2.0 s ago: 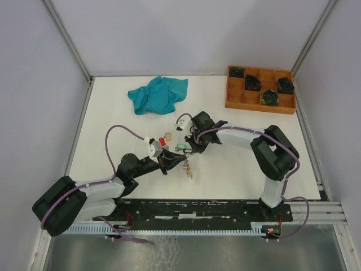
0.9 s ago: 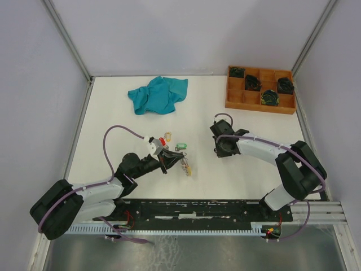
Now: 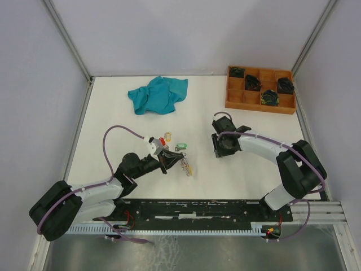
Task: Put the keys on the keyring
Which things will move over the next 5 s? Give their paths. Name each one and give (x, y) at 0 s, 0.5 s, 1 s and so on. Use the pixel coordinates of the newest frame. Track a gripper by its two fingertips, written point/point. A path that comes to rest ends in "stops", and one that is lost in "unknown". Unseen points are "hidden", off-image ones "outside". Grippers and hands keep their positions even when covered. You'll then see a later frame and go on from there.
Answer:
large keyring with yellow sleeve: (186, 166) (186, 166) (186, 166) (187, 162) (190, 158) (192, 160) (193, 162) (193, 163) (194, 164) stops
key with black tag: (218, 154) (217, 152) (217, 152) (221, 152) (213, 142) (207, 146) (203, 151) (200, 156) stops
robot's left gripper: (183, 155)/(183, 155) (183, 155)/(183, 155) (183, 155)/(183, 155) (185, 151)/(185, 151) (187, 146)/(187, 146) (189, 149)/(189, 149) (193, 152)/(193, 152) (194, 154)/(194, 154) (194, 155)/(194, 155) stops
robot's right gripper: (217, 156)/(224, 154) (222, 158)/(224, 158) (222, 157)/(222, 157) (222, 147)/(222, 147) (213, 142)/(213, 142) (206, 146)/(206, 146) (204, 148)/(204, 148) (200, 156)/(200, 156) stops

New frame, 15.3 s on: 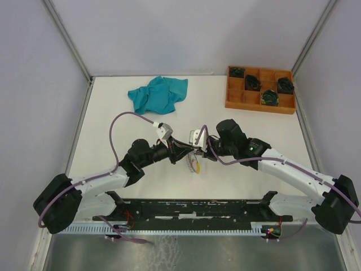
robot's left gripper: (192, 146)/(193, 147) (189, 146)/(191, 149) (193, 149)/(194, 151) (195, 153)/(195, 153) (192, 150)/(192, 150) (192, 149)/(192, 149) (191, 146)/(191, 146) (188, 144)/(190, 147) (192, 150)/(195, 153) (196, 154)/(196, 154) (194, 149)/(194, 149)

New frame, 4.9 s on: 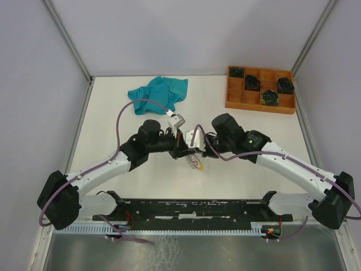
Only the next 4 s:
large keyring with yellow sleeve: (195, 160) (195, 161) (195, 160) (203, 153) (214, 144) (220, 142) stops
key with black tag: (196, 155) (195, 155) (198, 153) (212, 146) (230, 140) (241, 141) stops
robot's left gripper: (194, 150)/(194, 150) (193, 147)/(193, 147) (186, 137)/(190, 140) (161, 128)/(172, 134) (136, 123)/(155, 127) (122, 121)/(142, 122) (111, 124)/(132, 122) (109, 126)/(130, 123) (110, 126)/(130, 124)
robot's right gripper: (198, 151)/(198, 151) (196, 151)/(196, 151) (201, 152)/(201, 152) (213, 139)/(213, 139) (231, 134)/(231, 134) (235, 136)/(246, 135) (242, 126)/(262, 127) (257, 130)/(279, 130) (255, 133)/(277, 133)

